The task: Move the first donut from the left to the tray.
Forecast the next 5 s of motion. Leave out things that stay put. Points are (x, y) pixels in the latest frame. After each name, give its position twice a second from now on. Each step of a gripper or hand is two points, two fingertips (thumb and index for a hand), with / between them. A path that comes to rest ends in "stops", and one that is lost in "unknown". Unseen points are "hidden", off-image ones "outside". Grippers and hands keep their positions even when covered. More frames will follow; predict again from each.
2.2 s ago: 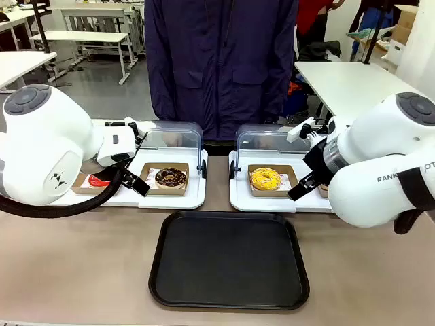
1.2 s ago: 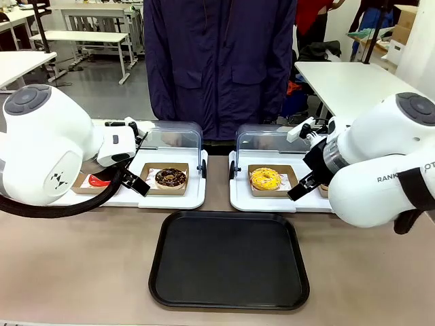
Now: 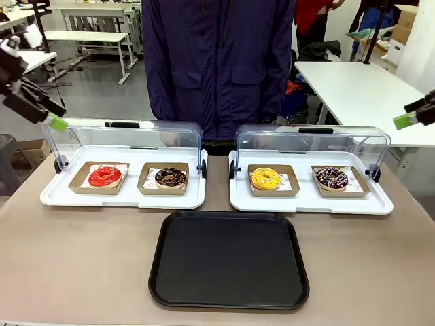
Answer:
robot's left gripper: (65, 130)/(65, 115) (60, 132)/(62, 115) (42, 123)/(46, 109) (16, 117)/(23, 106) (19, 112)/(26, 102) stops
robot's right gripper: (406, 113)/(395, 125) (410, 116)/(401, 128) outside/(434, 113) outside outside stops

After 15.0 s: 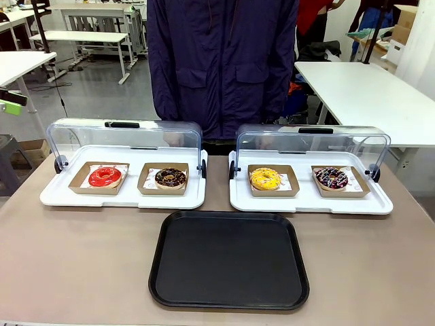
hand on the left: (181, 145)/(175, 150) (181, 145)/(175, 150) (181, 145)/(175, 150) (181, 145)/(175, 150) (181, 145)/(174, 150) (180, 145)/(174, 150) (180, 145)/(174, 150) (180, 145)/(174, 150) (149, 131)/(143, 140) (109, 113)/(105, 127) (86, 103)/(83, 120)

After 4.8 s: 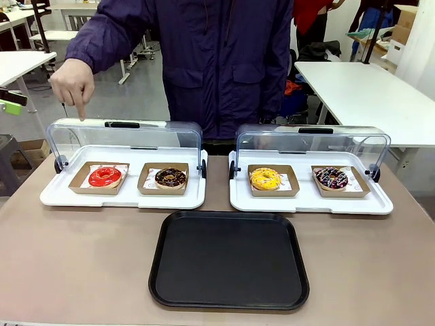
robot's left gripper: (20, 112)/(27, 102) (20, 112)/(27, 102) (20, 112)/(27, 102) (28, 124)/(36, 109) (47, 156)/(61, 137) (67, 179)/(78, 160) (68, 180)/(79, 161) (72, 188)/(82, 167) (73, 195)/(82, 178) (80, 189)/(81, 186) (79, 192)/(80, 189)

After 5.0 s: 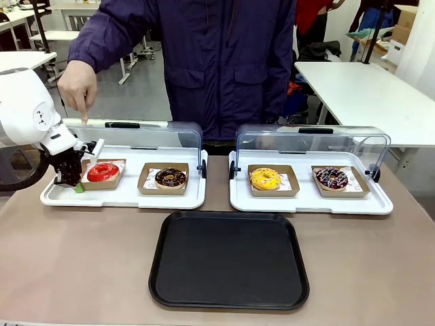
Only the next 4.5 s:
red donut in paper box: (99, 175) (99, 176) (102, 170) (113, 165) (127, 171) (142, 178) (170, 197) (207, 226) (224, 241) (226, 246)
hand on the left: (89, 107)/(85, 123) (138, 114)/(134, 124) (176, 142)/(171, 148) (177, 143)/(172, 149) (179, 144)/(174, 149) stops
robot's left gripper: (79, 192)/(80, 189) (79, 192)/(80, 192) (83, 186)/(83, 185) (96, 178)/(96, 177) (122, 198)/(122, 197) (122, 198)/(122, 197) (155, 207)/(155, 207) (197, 251)/(197, 250) (200, 267)/(200, 266) (207, 270)/(207, 269)

